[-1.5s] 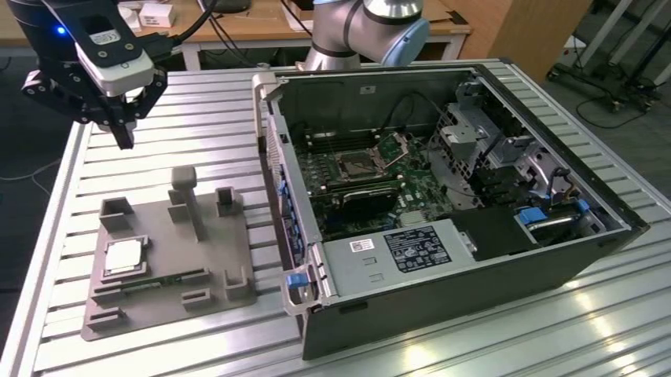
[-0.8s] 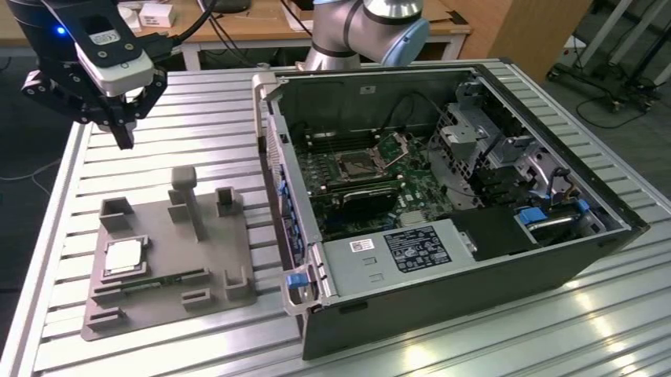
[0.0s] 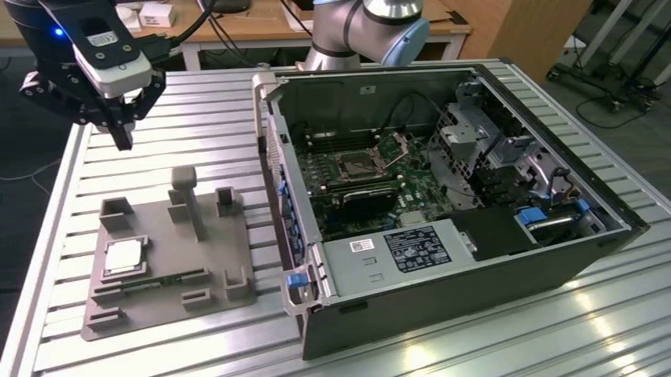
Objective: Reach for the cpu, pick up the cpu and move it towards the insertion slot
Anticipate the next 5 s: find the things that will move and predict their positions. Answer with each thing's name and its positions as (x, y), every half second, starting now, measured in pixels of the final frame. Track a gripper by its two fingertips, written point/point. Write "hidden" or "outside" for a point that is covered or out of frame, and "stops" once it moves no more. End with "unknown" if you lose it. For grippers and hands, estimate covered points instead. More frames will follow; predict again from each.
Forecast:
black two-finger gripper: (122, 149)/(128, 148) (120, 149)/(127, 148) (119, 150)/(125, 149) (117, 150)/(124, 149) (116, 151)/(122, 150) (114, 151)/(120, 150) (112, 151)/(118, 150) stops

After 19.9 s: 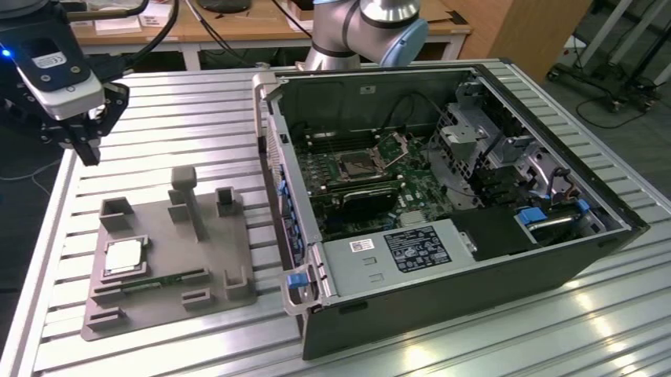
black two-finger gripper: (89, 164)/(95, 163) (85, 165)/(92, 164) (81, 166)/(87, 165) (75, 167)/(82, 165) (73, 170)/(80, 169) (72, 174)/(79, 173) (72, 179)/(79, 178) stops

